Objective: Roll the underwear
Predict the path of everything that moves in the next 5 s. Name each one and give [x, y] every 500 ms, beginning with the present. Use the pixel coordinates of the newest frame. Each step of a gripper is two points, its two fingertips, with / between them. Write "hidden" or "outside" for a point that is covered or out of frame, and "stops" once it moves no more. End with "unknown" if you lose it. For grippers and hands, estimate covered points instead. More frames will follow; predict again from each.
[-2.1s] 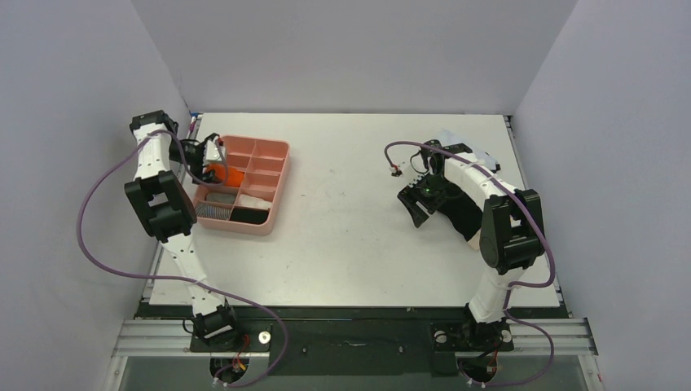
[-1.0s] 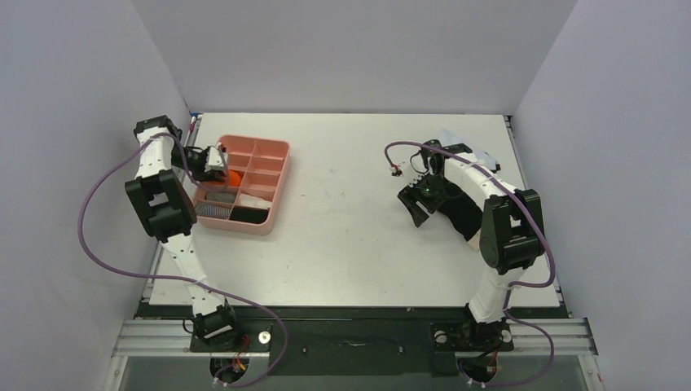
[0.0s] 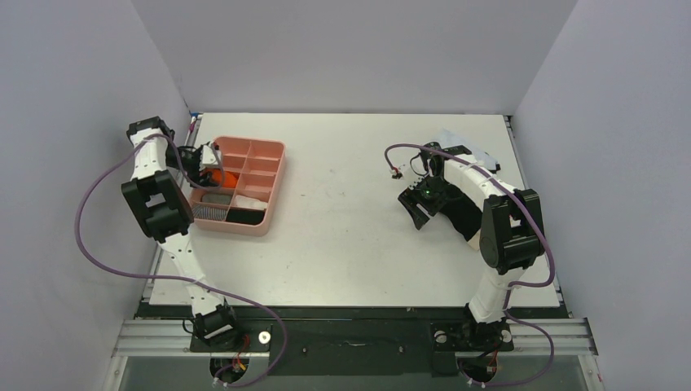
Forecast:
robot's left gripper: [222, 170]/[221, 184] [208, 159]/[210, 174] [207, 161]/[209, 168] [212, 180]/[213, 182] [214, 182]/[214, 184] [209, 177]/[208, 185] [206, 159]/[204, 175] [216, 165]/[216, 176] [221, 172]/[222, 182] [213, 148]/[219, 172] [197, 136]/[224, 156]
robot's right gripper: [416, 229]/[427, 219] [416, 229]/[427, 219] [416, 229]/[427, 219] [416, 229]/[427, 219] [415, 230]/[426, 220] [415, 231]/[426, 221] [415, 231]/[426, 221] [415, 234]/[426, 224] [420, 233]/[431, 222] [436, 217]/[451, 207] [461, 197]/[491, 191]

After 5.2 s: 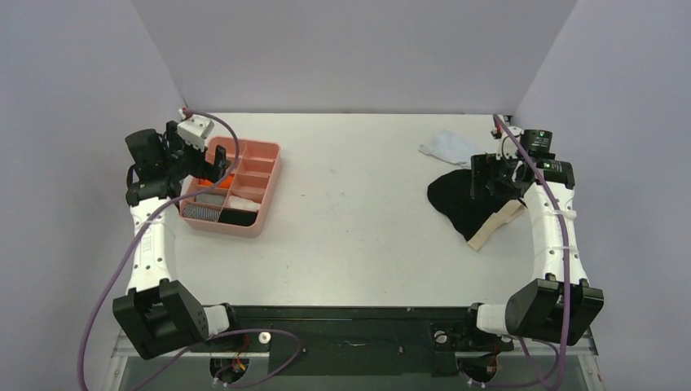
black underwear with beige waistband: [473, 205] [473, 205] [473, 205] [473, 205] [473, 205] [473, 204] [451, 211] [400, 230] [385, 232] stops
robot's left gripper: [202, 145]/[230, 160] [248, 177]/[269, 189] [287, 187]/[308, 201] [293, 186]/[314, 200] [288, 185]/[310, 200] [286, 185]/[309, 200] [283, 181]/[307, 196] [264, 177]/[291, 189] [269, 183]/[294, 196] [278, 187]/[302, 201] [279, 188]/[303, 202]
robot's right gripper: [471, 192]/[503, 191] [467, 222]/[498, 216] [464, 247]/[482, 234] [464, 249]/[478, 238] [463, 239]/[483, 227] [465, 246]/[478, 238] [454, 235]/[454, 235] [385, 241]/[385, 241] [419, 252]/[424, 242] [435, 254]/[446, 243] [433, 235]/[433, 235]

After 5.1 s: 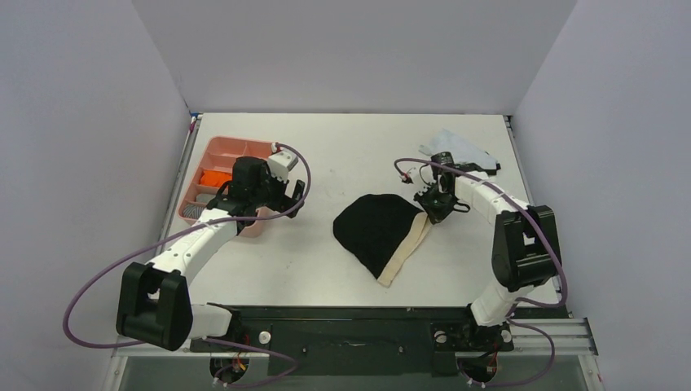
black underwear with beige waistband: [382, 234] [394, 226] [394, 226] [394, 226] [392, 223] [391, 222] [395, 229] [395, 229] [396, 229] [394, 220] [390, 226]
robot's left gripper: [279, 188]/[303, 202] [291, 192]/[313, 209] [290, 192]/[312, 209] [277, 190]/[301, 206] [277, 189]/[301, 205] [313, 201]/[329, 223] [371, 205]/[379, 225] [391, 225]/[394, 239] [396, 232]/[397, 235] [394, 215]/[394, 215] [402, 198]/[402, 198]
robot's right gripper: [432, 224]/[432, 224] [444, 214]/[451, 208] [405, 262]/[409, 251] [402, 275]/[405, 264] [411, 269]/[411, 269] [416, 234]/[416, 234] [421, 239]/[421, 239] [424, 238]/[424, 238] [425, 238]/[425, 238] [430, 222]/[430, 222] [430, 220]/[430, 220]

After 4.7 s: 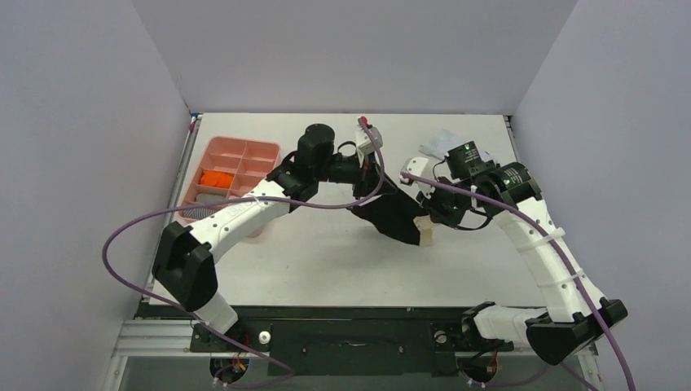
black underwear with beige waistband: [393, 212] [390, 235] [391, 251] [382, 243] [371, 230] [365, 223] [364, 222] [362, 220] [368, 231] [383, 258] [387, 264]
robot's left gripper: [398, 189]/[398, 189] [395, 216]/[395, 216] [383, 225]/[383, 225] [364, 188]/[364, 188] [358, 190]/[358, 190] [333, 187]/[341, 191] [311, 181]/[332, 189] [327, 166]/[348, 172] [340, 193]/[340, 193] [337, 225]/[347, 231] [350, 215]/[364, 224]
robot's right gripper: [431, 219]/[431, 219] [434, 227]/[434, 227] [432, 236]/[432, 236] [421, 196]/[421, 196] [410, 178]/[410, 177] [412, 203]/[416, 199] [407, 210]/[421, 205] [402, 219]/[407, 219] [411, 228]/[411, 228] [430, 247]/[430, 247] [428, 235]/[428, 235]

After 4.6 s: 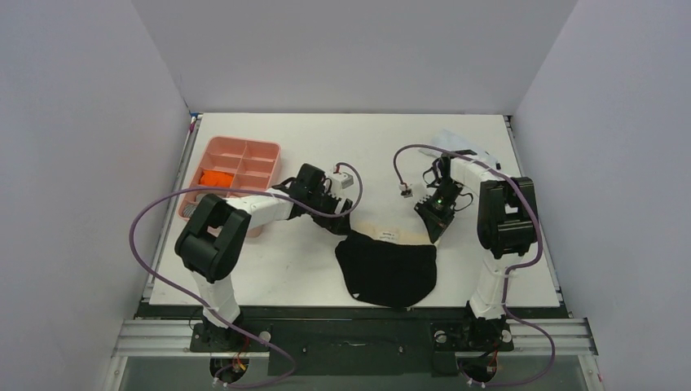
black underwear with beige waistband: [388, 266] [387, 264] [387, 264] [387, 264] [386, 260] [385, 251] [384, 244] [384, 243] [384, 243] [386, 242] [394, 239]
robot's left gripper: [336, 223]/[350, 232] [357, 217]/[367, 225] [349, 214]/[360, 222] [354, 222]/[361, 227] [352, 225]/[352, 225] [343, 218]/[343, 218] [342, 211]/[342, 211] [328, 202]/[348, 210] [322, 203]/[341, 218] [337, 222]/[350, 239] [349, 235]/[359, 251]
robot's right gripper: [431, 244]/[431, 244] [427, 236]/[427, 236] [428, 237]/[428, 237] [427, 237]/[427, 237] [427, 236]/[427, 236] [423, 219]/[423, 219] [419, 207]/[421, 204] [422, 206]/[430, 201] [419, 222]/[428, 218] [417, 226]/[421, 225] [428, 221]/[428, 221]

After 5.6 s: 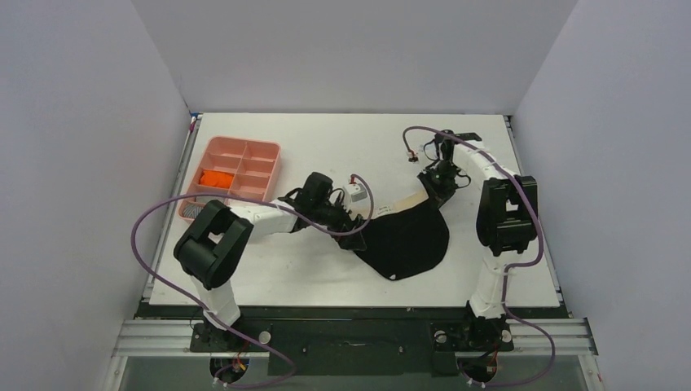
black underwear with beige waistband: [404, 237] [390, 234] [378, 243] [369, 251] [366, 260] [366, 267] [366, 267] [366, 267] [367, 266] [370, 261] [373, 253]
robot's left gripper: [355, 230]/[366, 247] [324, 201]/[336, 219] [268, 190]/[286, 202] [254, 191]/[274, 201] [244, 191]/[266, 198] [243, 190]/[266, 198] [242, 189]/[265, 197] [296, 204]/[312, 222] [345, 240]/[349, 269] [345, 251]/[349, 279] [348, 235]/[355, 262]
robot's right gripper: [432, 211]/[432, 211] [400, 207]/[400, 207] [366, 220]/[366, 220] [346, 246]/[346, 246] [340, 261]/[340, 261] [347, 278]/[347, 276] [365, 279]/[371, 261] [392, 257]/[402, 242] [398, 255]/[410, 241] [404, 244]/[418, 230] [406, 229]/[422, 215]

